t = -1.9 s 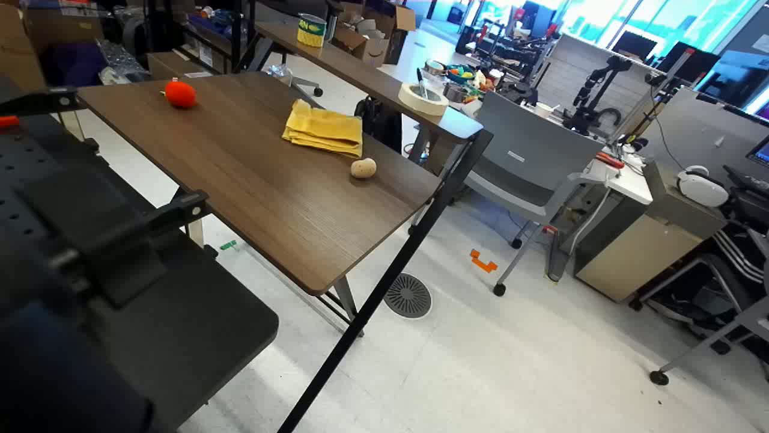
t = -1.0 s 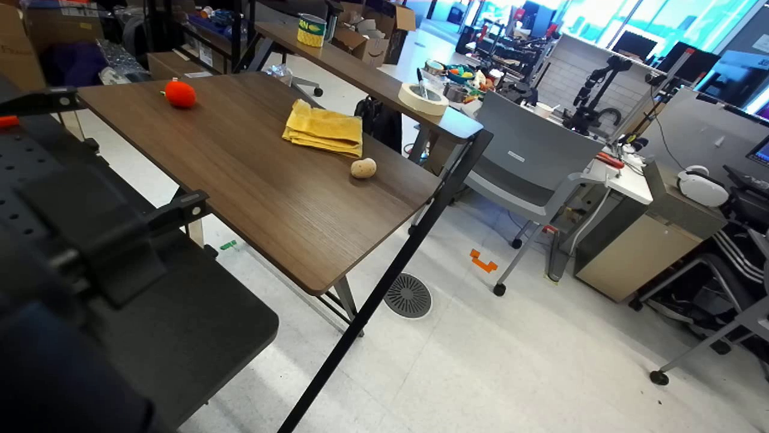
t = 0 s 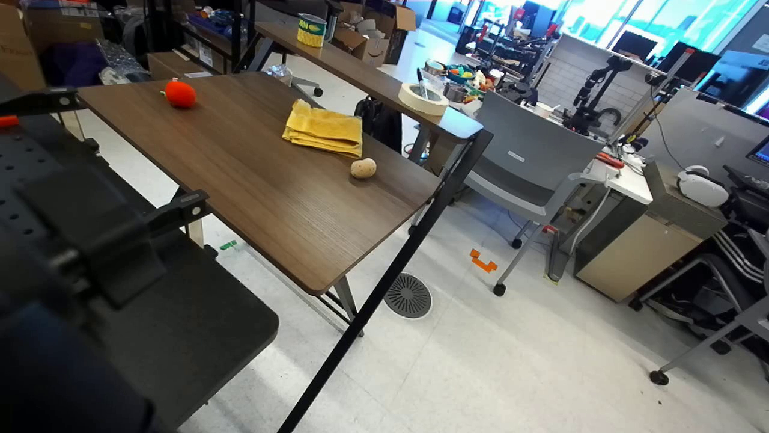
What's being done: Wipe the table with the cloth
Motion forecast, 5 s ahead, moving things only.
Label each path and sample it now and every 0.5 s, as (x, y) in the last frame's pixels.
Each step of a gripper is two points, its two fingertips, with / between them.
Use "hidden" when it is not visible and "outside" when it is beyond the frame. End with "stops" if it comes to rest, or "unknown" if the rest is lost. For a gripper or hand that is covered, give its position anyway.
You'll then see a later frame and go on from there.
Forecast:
gripper: outside outside outside outside (304, 27)/(271, 15) (313, 38)/(274, 25) (337, 83)/(287, 69) (319, 113)/(269, 94) (327, 125)/(286, 104) (358, 154)/(329, 135) (380, 161)/(356, 142)

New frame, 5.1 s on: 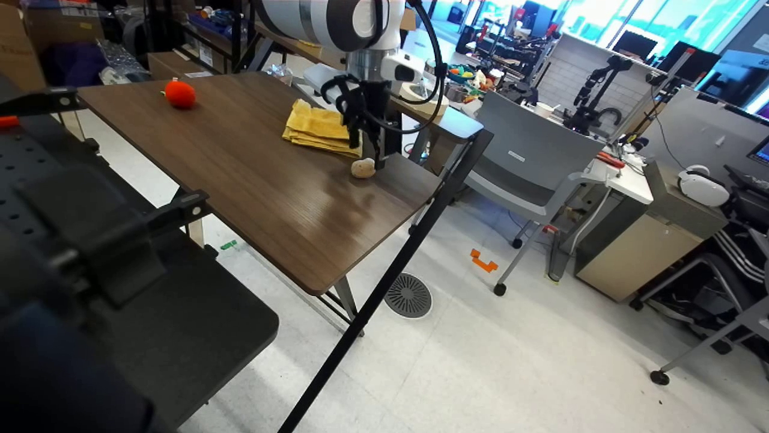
beige plush potato: (363, 168) (363, 168) (343, 137) (279, 65) (202, 32) (200, 65) (216, 91) stops
gripper: (378, 165)/(355, 146) (366, 178)/(351, 165) (346, 151)/(341, 147) (276, 59)/(271, 55) (197, 36)/(191, 32) (200, 74)/(195, 71) (219, 98)/(212, 95) (267, 71)/(245, 63) (313, 60)/(286, 54) (305, 71)/(277, 55) (309, 76)/(282, 53)

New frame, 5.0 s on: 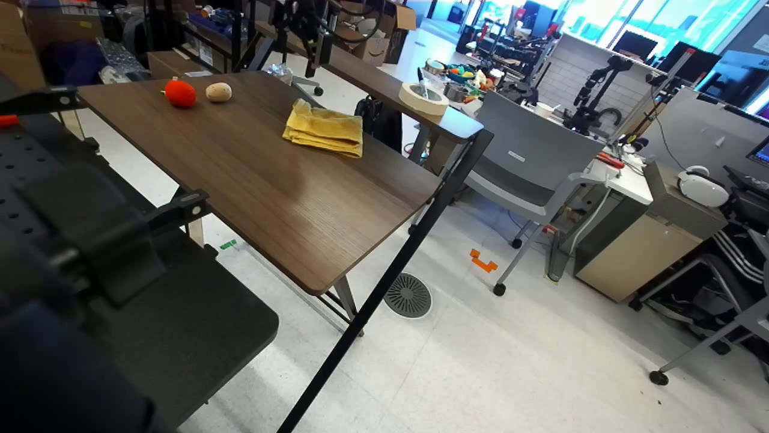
yellow cloth: (322, 130) (322, 130) (322, 130) (331, 133) (343, 138) (355, 143) (400, 174) (393, 170) (348, 161) (312, 160) (298, 161)
gripper: (309, 76)/(282, 53) (309, 77)/(282, 54) (344, 122)/(322, 101) (336, 133)/(316, 112) (342, 149)/(321, 131) (365, 161)/(344, 145) (416, 190)/(389, 177) (412, 180)/(379, 171) (374, 166)/(338, 160) (324, 163)/(281, 152) (324, 196)/(276, 183)

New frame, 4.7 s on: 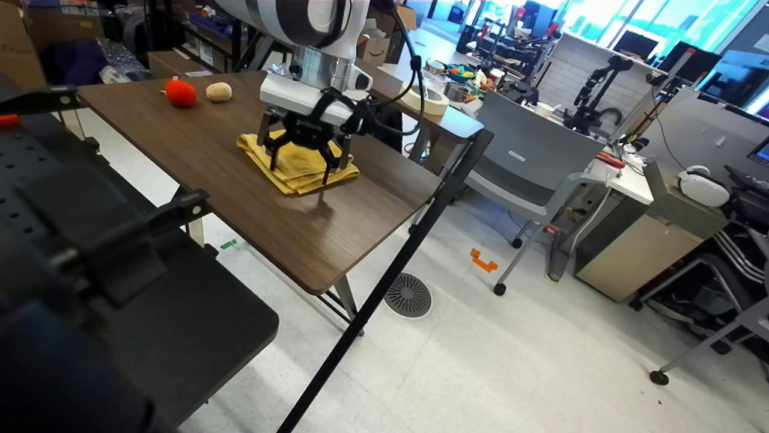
yellow cloth: (298, 161) (298, 161) (298, 161) (297, 164) (292, 180) (287, 195) (294, 204) (312, 208) (330, 212) (272, 175) (226, 153)
gripper: (323, 180)/(276, 168) (324, 195)/(276, 181) (321, 160)/(281, 138) (319, 159)/(282, 139) (359, 215)/(320, 198) (355, 218)/(312, 204) (278, 188)/(226, 179) (330, 196)/(283, 186) (381, 229)/(335, 218) (297, 166)/(252, 153) (235, 153)/(184, 137)

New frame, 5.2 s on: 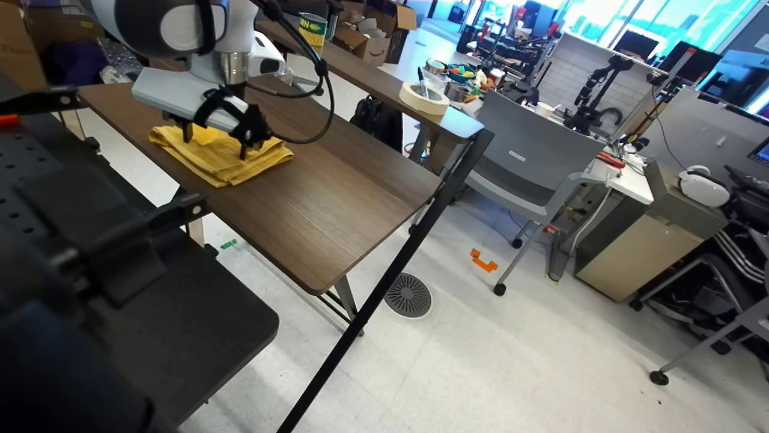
yellow cloth: (221, 153) (325, 220) (353, 235) (330, 220) (291, 194) (251, 169) (282, 155) (324, 161) (323, 152) (281, 118) (275, 108)
gripper: (241, 155)/(191, 139) (345, 225)/(297, 213) (380, 245)/(332, 236) (321, 189)/(273, 178) (263, 167)/(212, 154) (265, 172)/(217, 156) (286, 161)/(248, 148) (339, 178)/(310, 162) (347, 180)/(322, 161) (292, 135)/(267, 118) (273, 118)/(248, 104)

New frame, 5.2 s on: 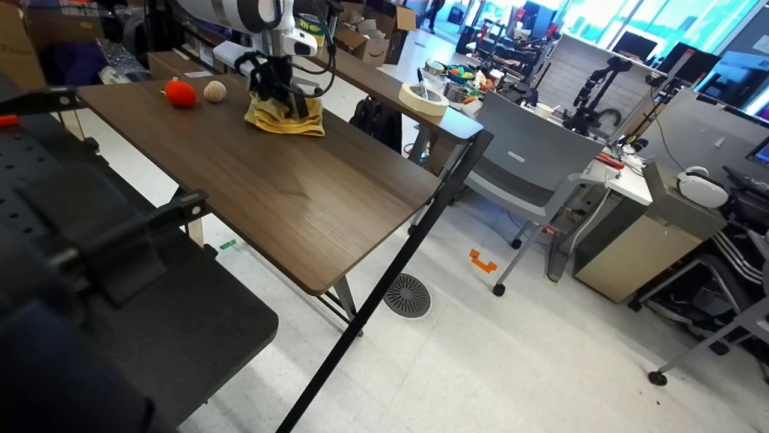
yellow cloth: (286, 113) (319, 138) (292, 141) (257, 151) (233, 172) (307, 211) (291, 179) (268, 141) (313, 155) (308, 143) (279, 116)
gripper: (293, 128)/(268, 114) (333, 156)/(309, 143) (309, 155)/(277, 142) (234, 150)/(189, 137) (251, 184)/(202, 174) (324, 219)/(280, 210) (291, 190)/(249, 179) (257, 148)/(222, 135) (326, 175)/(300, 158) (324, 166)/(300, 149) (279, 128)/(256, 112)

